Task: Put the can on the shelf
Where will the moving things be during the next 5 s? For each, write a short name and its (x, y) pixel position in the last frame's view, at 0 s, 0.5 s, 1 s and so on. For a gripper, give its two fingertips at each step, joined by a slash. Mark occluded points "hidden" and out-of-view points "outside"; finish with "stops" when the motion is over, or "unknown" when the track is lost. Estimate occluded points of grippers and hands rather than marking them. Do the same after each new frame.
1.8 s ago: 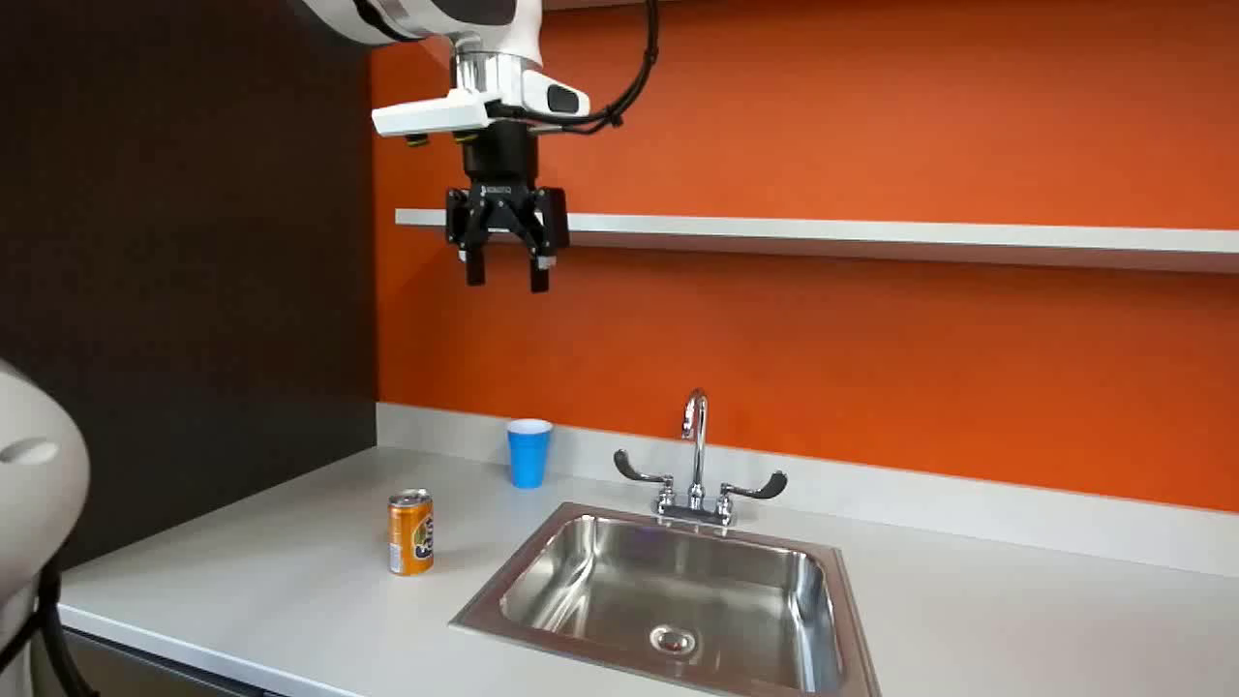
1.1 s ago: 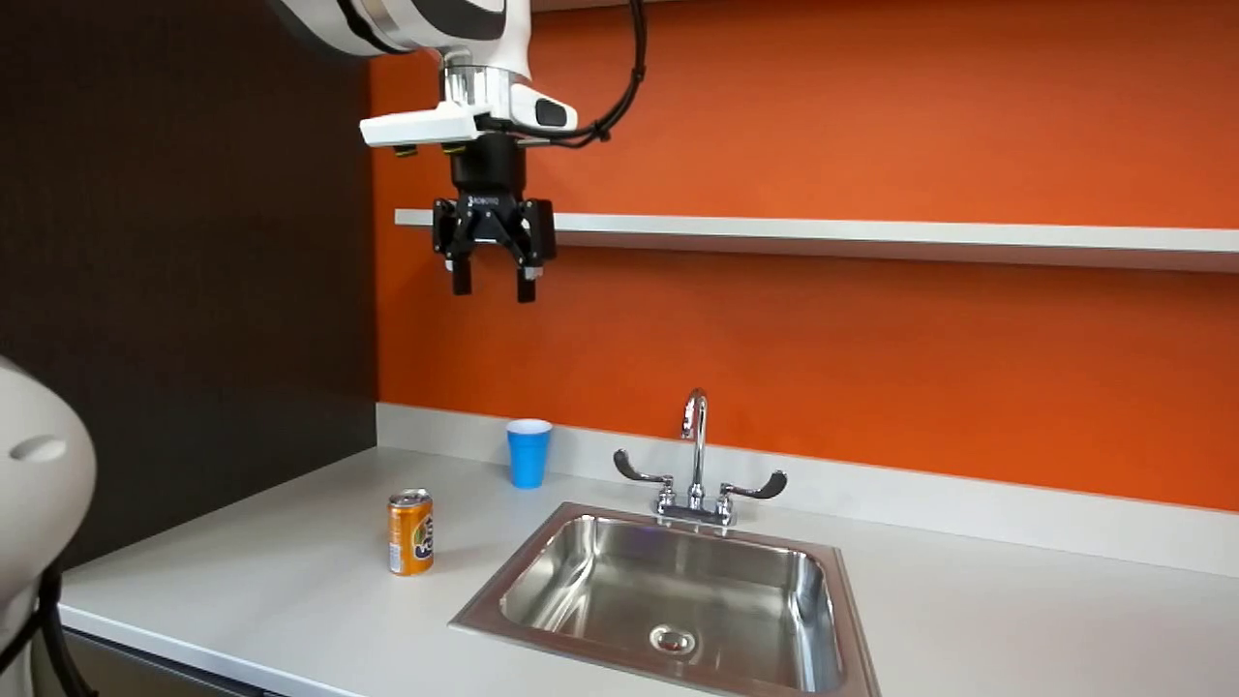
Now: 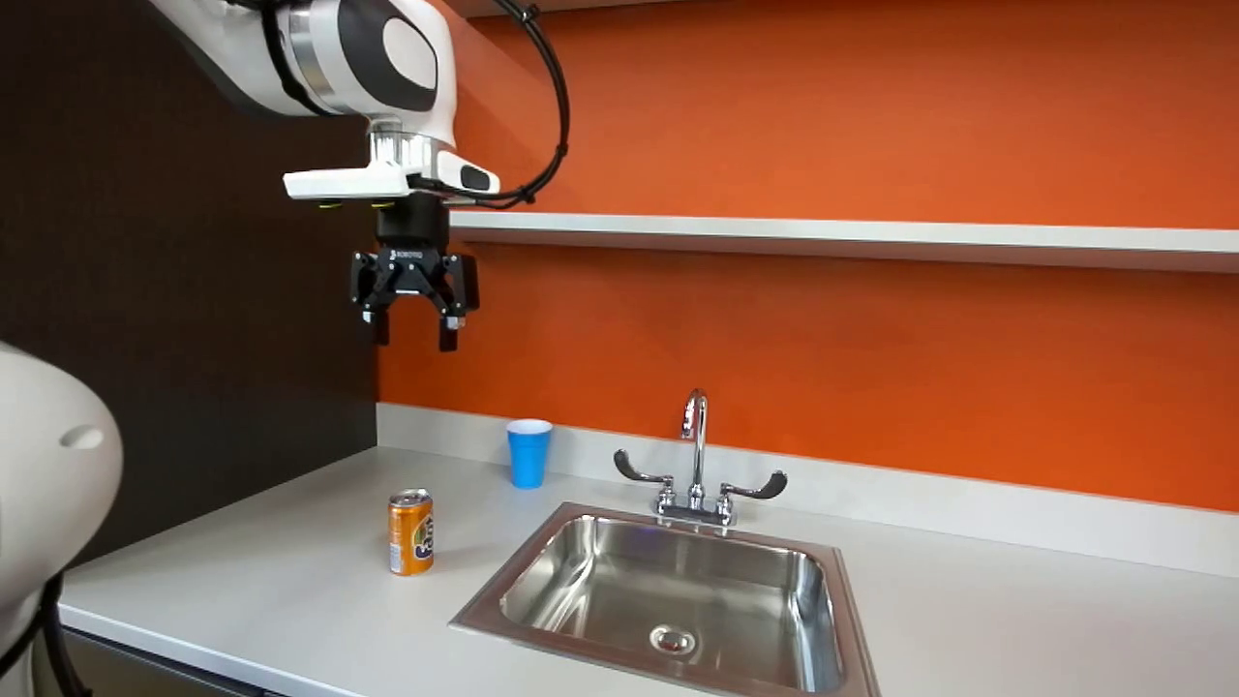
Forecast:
gripper: (451, 351)/(384, 346) (430, 385)/(366, 377) (426, 429)/(365, 420) (413, 473)/(350, 463) (395, 504)/(329, 492) (394, 528)/(328, 515) (405, 540)/(341, 527) (407, 541)/(343, 529) (409, 534)/(349, 518) (418, 526)/(363, 508) (428, 520)/(375, 501)

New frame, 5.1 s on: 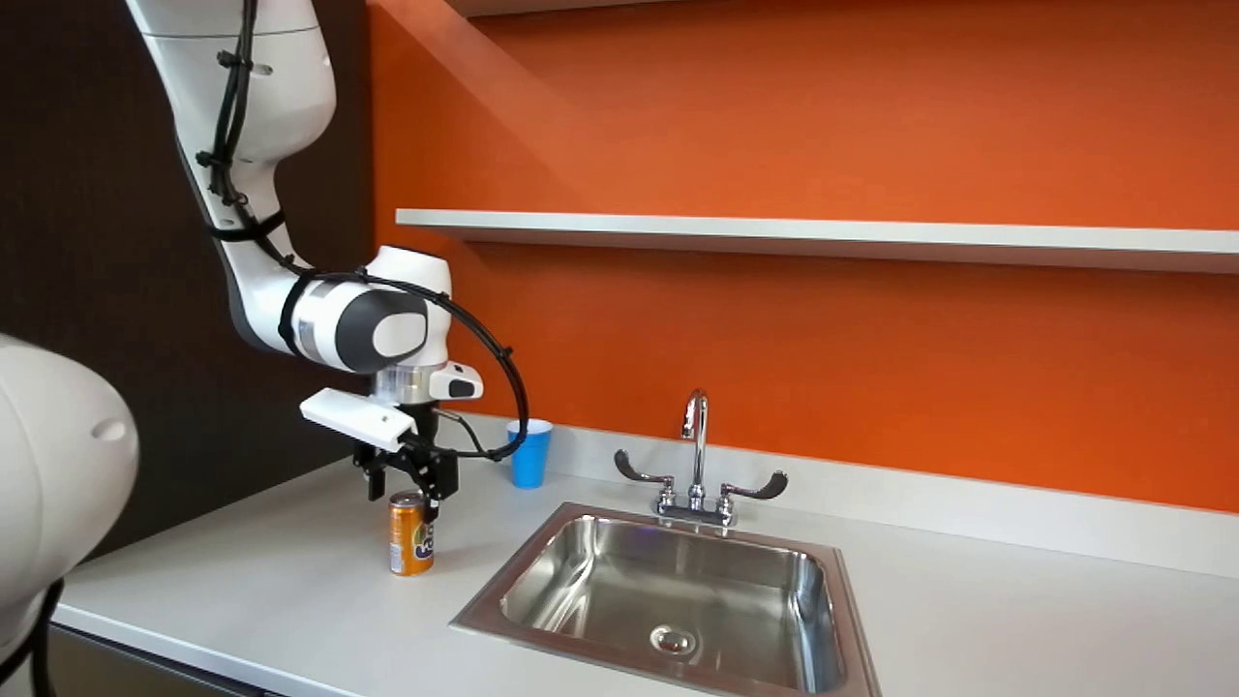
orange soda can: (410, 532) (410, 532) (410, 532) (416, 518) (427, 493) (437, 468) (424, 375) (420, 244) (437, 153) (457, 135) (476, 147)
gripper: (430, 518)/(378, 500) (435, 520)/(383, 502) (437, 526)/(385, 509) (433, 531)/(391, 517) (432, 528)/(397, 517) (455, 472)/(421, 463) (442, 378)/(407, 371) (438, 239)/(404, 233) (454, 138)/(421, 133) (474, 125)/(444, 122) (494, 142)/(466, 141)

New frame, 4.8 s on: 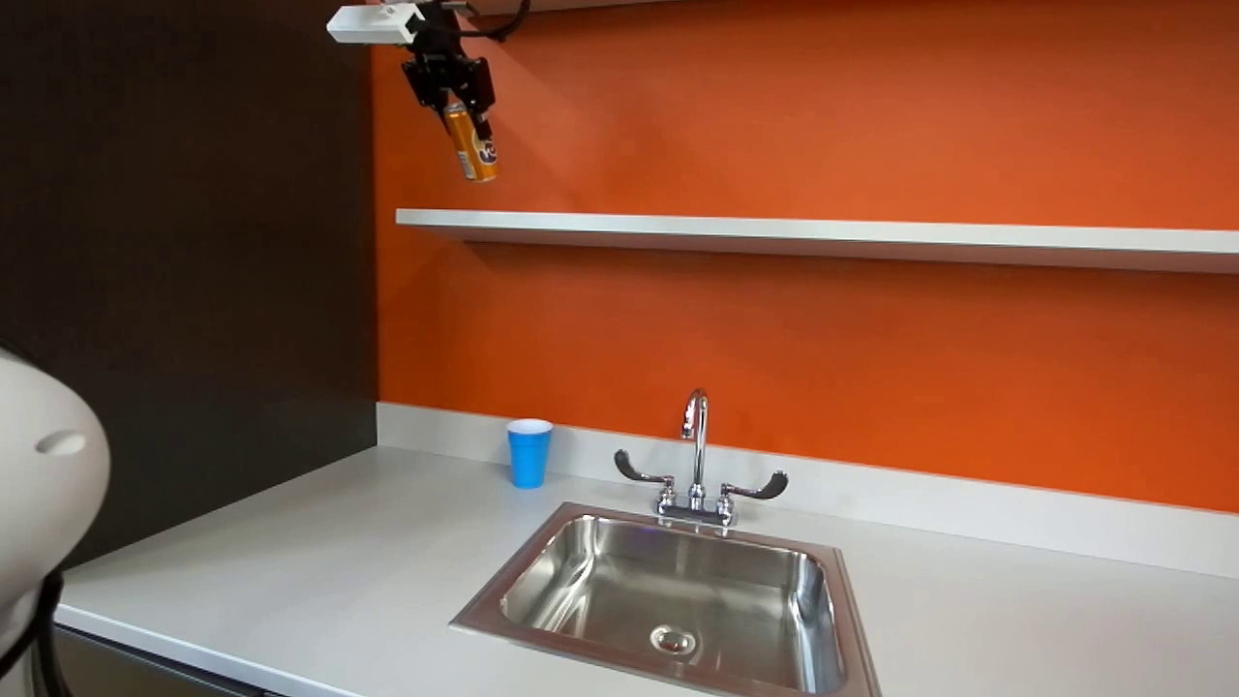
orange soda can: (470, 141) (483, 156) (492, 165) (500, 173) (505, 178) (509, 182) (524, 186) stops
gripper: (487, 136)/(457, 135) (499, 151)/(472, 151) (506, 164)/(480, 163) (515, 172)/(489, 172) (520, 176)/(495, 176) (523, 177)/(499, 177) (533, 180)/(498, 181) (534, 167)/(499, 169) (525, 138)/(489, 141) (499, 109)/(460, 114) (481, 151)/(432, 159)

